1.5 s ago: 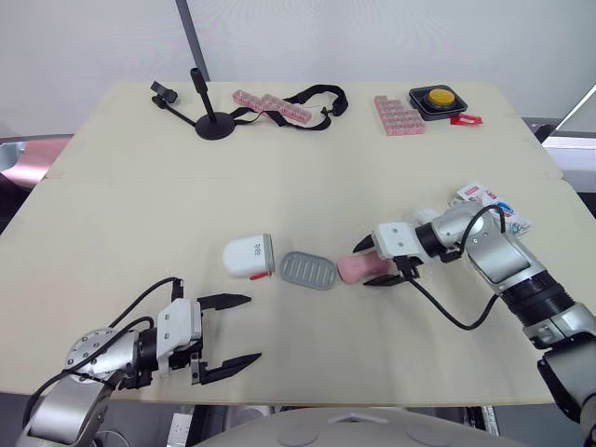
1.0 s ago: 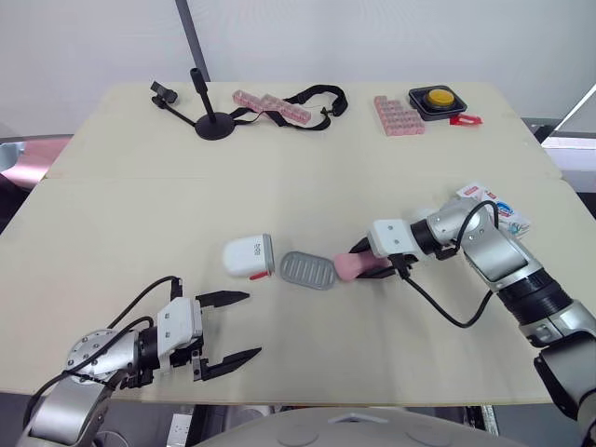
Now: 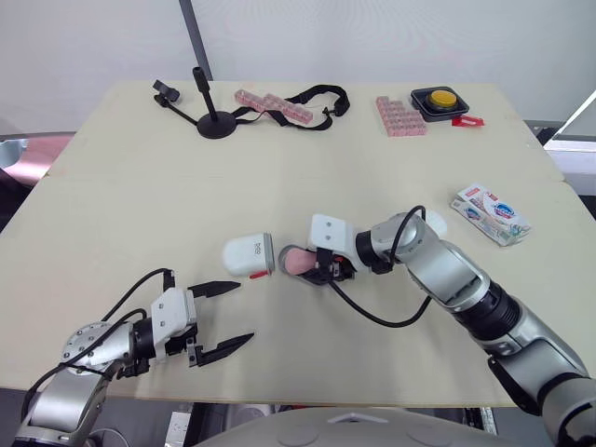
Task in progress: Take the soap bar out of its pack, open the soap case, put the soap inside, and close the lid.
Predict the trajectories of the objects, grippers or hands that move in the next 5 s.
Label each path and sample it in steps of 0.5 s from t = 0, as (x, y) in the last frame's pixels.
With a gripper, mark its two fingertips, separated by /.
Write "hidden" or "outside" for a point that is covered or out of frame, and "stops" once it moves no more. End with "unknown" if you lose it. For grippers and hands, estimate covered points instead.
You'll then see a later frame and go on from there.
left gripper: (241, 284)/(255, 333) (237, 275)/(251, 323) (233, 267)/(246, 313) (220, 238)/(232, 282) (228, 228)/(233, 271) (236, 227)/(237, 268) (245, 231)/(244, 270) (251, 232)/(249, 272) (251, 231)/(250, 271) (251, 229)/(253, 267) (246, 232)/(245, 272)
right gripper: (304, 250)/(297, 275) (322, 247)/(319, 282) (340, 244)/(341, 290) (379, 251)/(381, 302) (384, 251)/(386, 302) (387, 255)/(388, 306) (389, 262)/(388, 311) (389, 265)/(387, 313) (386, 263)/(385, 312) (383, 262)/(382, 313) (365, 254)/(364, 305)

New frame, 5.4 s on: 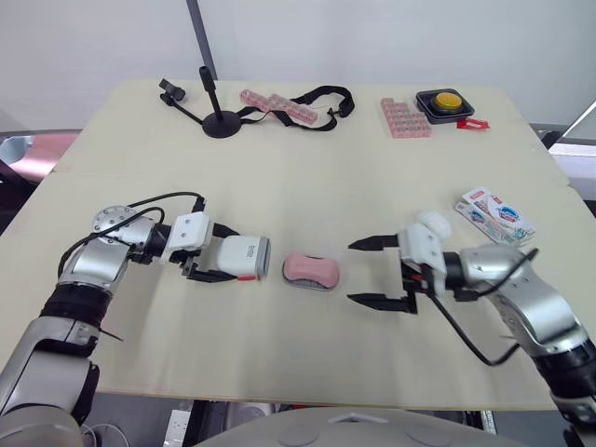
pink soap bar: (310, 269) (310, 269) (310, 269) (311, 265) (312, 263) (348, 260) (359, 263) (355, 263) (354, 263) (353, 263) (350, 266)
grey ribbed soap tray: (310, 273) (310, 273) (309, 273) (311, 268) (311, 266) (347, 262) (357, 266) (354, 265) (354, 266) (354, 266) (351, 270)
white soap case body with red latch: (243, 258) (244, 266) (246, 264) (246, 263) (247, 260) (268, 255) (295, 258) (305, 260) (311, 261) (317, 261) (318, 264)
left gripper: (241, 237)/(237, 277) (242, 244)/(238, 287) (244, 242)/(240, 284) (244, 241)/(241, 283) (245, 239)/(243, 280) (265, 234)/(264, 275) (291, 237)/(289, 278) (302, 239)/(301, 280) (308, 240)/(307, 281) (313, 240)/(313, 281) (315, 243)/(314, 284)
right gripper: (347, 247)/(346, 296) (310, 241)/(304, 285) (309, 249)/(302, 290) (308, 250)/(301, 285) (309, 250)/(302, 282) (345, 246)/(340, 278) (355, 248)/(351, 282) (352, 248)/(348, 283) (354, 247)/(351, 285) (356, 246)/(353, 287) (359, 245)/(357, 288)

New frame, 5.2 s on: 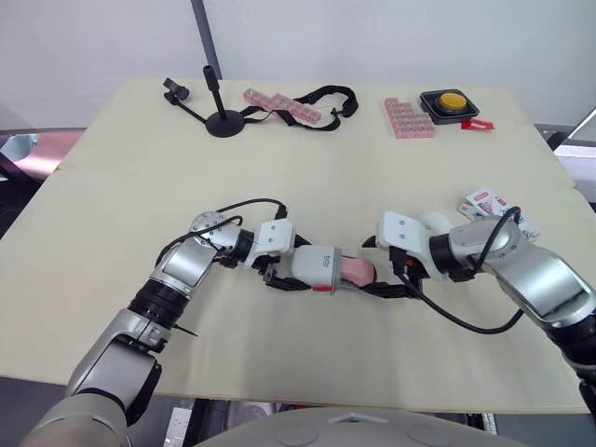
pink soap bar: (346, 269) (347, 266) (346, 265) (334, 264) (328, 261) (332, 254) (337, 246) (341, 242) (343, 242) (346, 243) (350, 247)
grey ribbed soap tray: (347, 273) (348, 270) (347, 269) (335, 267) (329, 262) (334, 255) (339, 248) (343, 243) (345, 242) (348, 243) (352, 247)
white soap case body with red latch: (316, 267) (318, 265) (318, 264) (319, 264) (321, 261) (325, 254) (329, 248) (332, 244) (335, 244) (338, 245) (342, 248)
left gripper: (313, 246)/(312, 287) (314, 244)/(314, 285) (314, 243)/(314, 284) (314, 242)/(315, 283) (316, 240)/(318, 281) (320, 233)/(324, 275) (324, 226)/(331, 270) (327, 222)/(335, 266) (330, 222)/(338, 266) (333, 223)/(340, 268) (337, 226)/(344, 271)
right gripper: (361, 246)/(359, 288) (396, 260)/(394, 295) (384, 276)/(384, 279) (367, 270)/(367, 274) (362, 266)/(362, 270) (374, 265)/(373, 271) (386, 264)/(384, 272) (384, 261)/(382, 268) (362, 253)/(358, 258) (347, 249)/(342, 252) (343, 251)/(338, 255)

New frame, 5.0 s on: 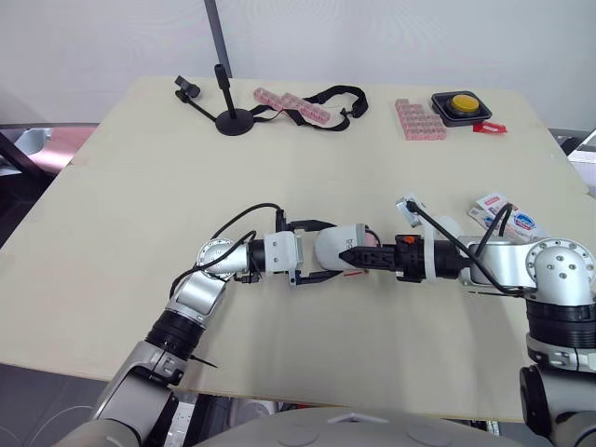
pink soap bar: (350, 247) (351, 247) (351, 245) (357, 246) (368, 252) (368, 259) (367, 260) (365, 259) (370, 260) (375, 260) (377, 259)
grey ribbed soap tray: (352, 247) (353, 247) (353, 245) (359, 246) (369, 251) (369, 257) (368, 258) (366, 257) (371, 258) (375, 258) (377, 257)
white soap case body with red latch: (342, 248) (343, 248) (342, 246) (349, 248) (362, 254) (365, 261) (363, 261) (362, 261) (367, 262) (373, 262) (376, 261)
left gripper: (337, 226)/(344, 271) (338, 226)/(345, 271) (339, 225)/(345, 270) (331, 230)/(336, 273) (327, 232)/(333, 273) (345, 231)/(351, 272) (355, 241)/(361, 284) (360, 236)/(365, 280) (360, 239)/(364, 282) (363, 239)/(367, 283) (367, 237)/(372, 281)
right gripper: (343, 251)/(338, 255) (346, 255)/(341, 260) (345, 254)/(340, 259) (357, 250)/(348, 261) (376, 245)/(363, 271) (377, 247)/(368, 279) (376, 249)/(369, 279) (375, 249)/(368, 280) (379, 251)/(373, 281) (383, 252)/(378, 280) (386, 250)/(381, 277)

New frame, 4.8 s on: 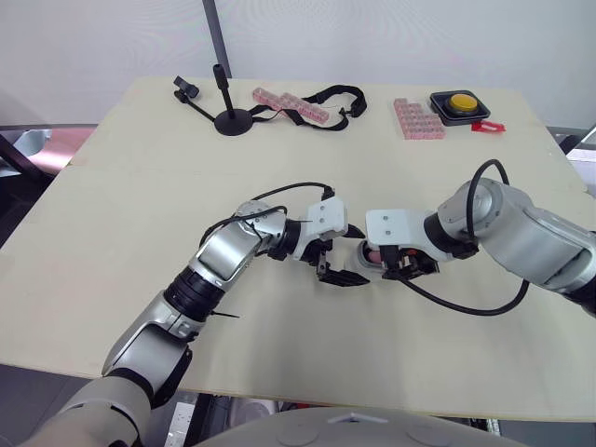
pink soap bar: (377, 259) (377, 259) (377, 258) (377, 258) (377, 258) (374, 257) (371, 256) (368, 255) (349, 255) (336, 264) (331, 279)
grey ribbed soap tray: (377, 257) (377, 257) (377, 257) (377, 256) (377, 256) (374, 255) (371, 254) (368, 253) (350, 253) (336, 262) (331, 277)
white soap case body with red latch: (376, 261) (376, 261) (376, 260) (376, 260) (376, 260) (373, 259) (369, 258) (365, 257) (348, 258) (335, 267) (331, 281)
left gripper: (366, 237)/(371, 281) (369, 237)/(374, 280) (368, 238)/(374, 276) (368, 239)/(374, 273) (370, 240)/(377, 273) (367, 240)/(373, 272) (362, 240)/(368, 270) (357, 239)/(363, 269) (339, 240)/(348, 270) (326, 248)/(335, 279) (320, 261)/(328, 295)
right gripper: (386, 250)/(381, 277) (386, 250)/(381, 277) (386, 250)/(380, 277) (386, 250)/(380, 277) (386, 250)/(380, 277) (382, 246)/(377, 278) (378, 241)/(373, 280) (374, 237)/(370, 281) (421, 240)/(412, 278) (463, 237)/(448, 268) (471, 210)/(451, 238)

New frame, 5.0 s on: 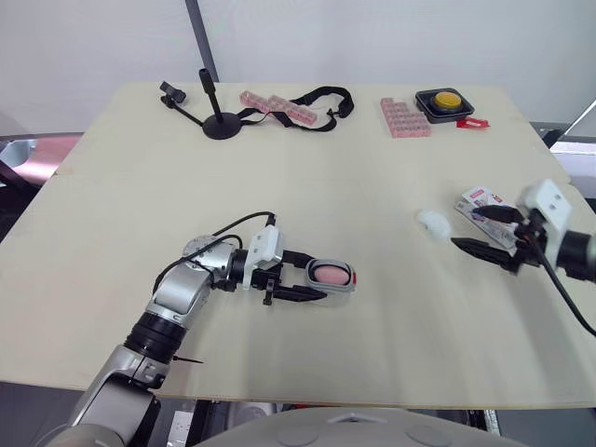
pink soap bar: (331, 279) (334, 280) (337, 280) (340, 281) (338, 285) (338, 285) (336, 283) (336, 280) (338, 276) (336, 265) hidden
grey ribbed soap tray: (331, 277) (334, 278) (337, 278) (340, 279) (338, 283) (338, 283) (336, 282) (336, 278) (338, 274) (336, 264) hidden
white soap case body with red latch: (331, 281) (334, 282) (337, 282) (339, 283) (337, 288) (337, 287) (336, 285) (336, 282) (337, 277) (336, 267) (336, 267)
white soap case lid: (433, 223) (436, 224) (437, 224) (437, 224) (437, 224) (437, 224) (435, 224) (418, 222) (396, 220) (356, 251) (339, 254)
left gripper: (320, 261)/(328, 295) (323, 261)/(331, 296) (327, 261)/(335, 296) (329, 261)/(336, 298) (327, 266)/(335, 301) (327, 265)/(335, 300) (328, 264)/(334, 298) (328, 261)/(335, 295) (329, 257)/(336, 291) (327, 247)/(335, 280) (328, 247)/(337, 280)
right gripper: (471, 210)/(451, 238) (442, 206)/(416, 227) (441, 206)/(410, 226) (445, 209)/(414, 231) (446, 210)/(415, 233) (447, 211)/(416, 234) (444, 213)/(417, 230) (423, 210)/(403, 231) (399, 205)/(386, 234) (358, 234)/(348, 266) (342, 237)/(332, 269)

